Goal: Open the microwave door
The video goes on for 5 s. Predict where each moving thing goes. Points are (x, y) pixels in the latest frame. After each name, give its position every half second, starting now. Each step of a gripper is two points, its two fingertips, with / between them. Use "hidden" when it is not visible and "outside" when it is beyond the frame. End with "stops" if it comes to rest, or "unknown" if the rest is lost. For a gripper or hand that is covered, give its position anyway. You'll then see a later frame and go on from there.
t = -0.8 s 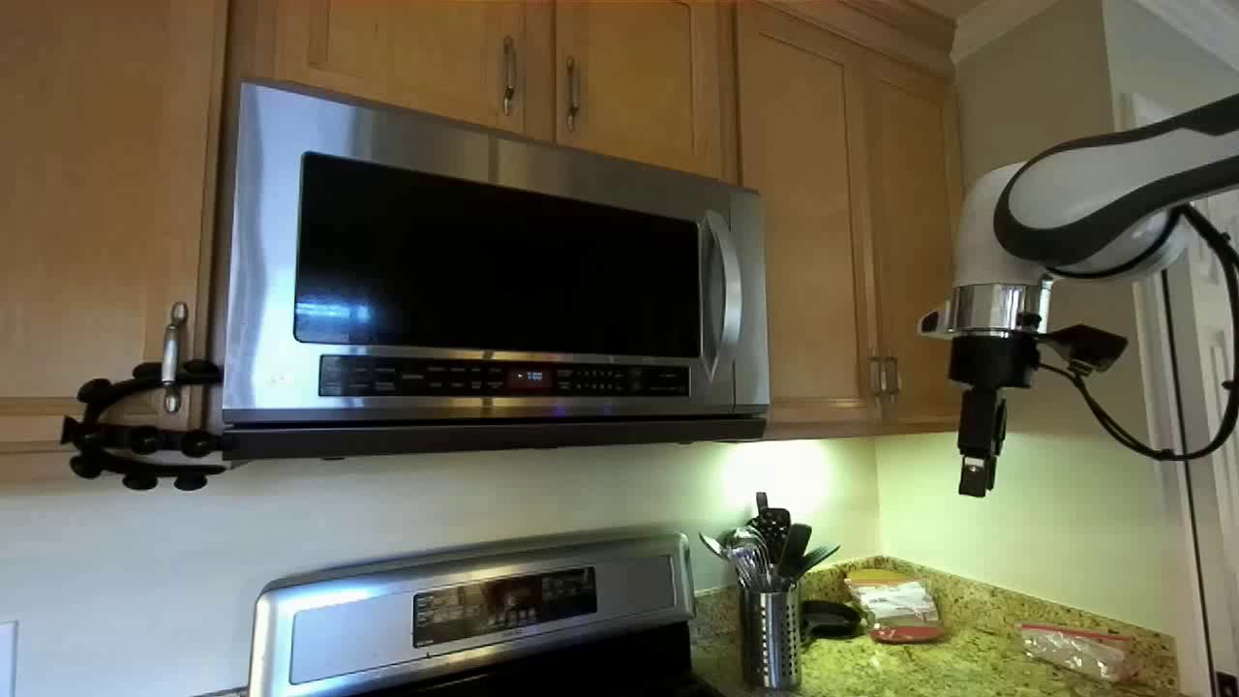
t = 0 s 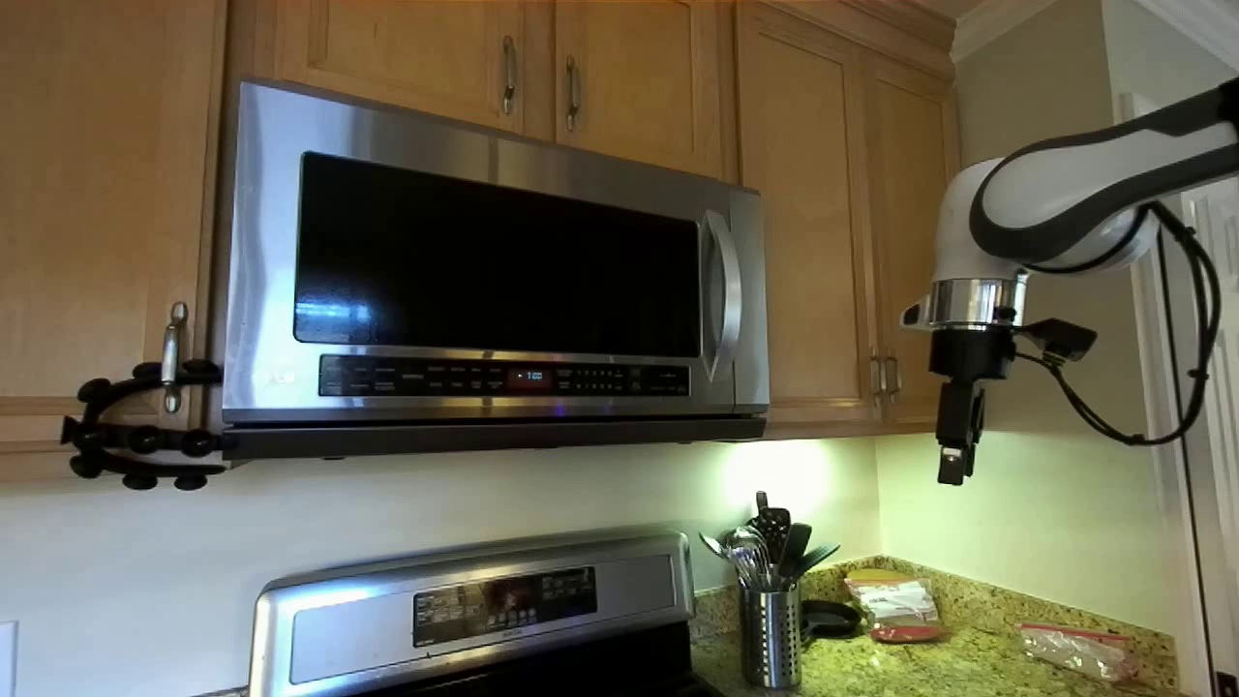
black two-finger gripper: (949, 482)/(962, 474) (845, 427)/(869, 417) (775, 409)/(808, 398) (765, 400)/(798, 389) (743, 355)/(781, 351) (722, 311)/(765, 313) (714, 303)/(743, 305) (714, 306)/(736, 304) (719, 304)/(741, 301) (748, 300)/(780, 296) (769, 333)/(805, 329)

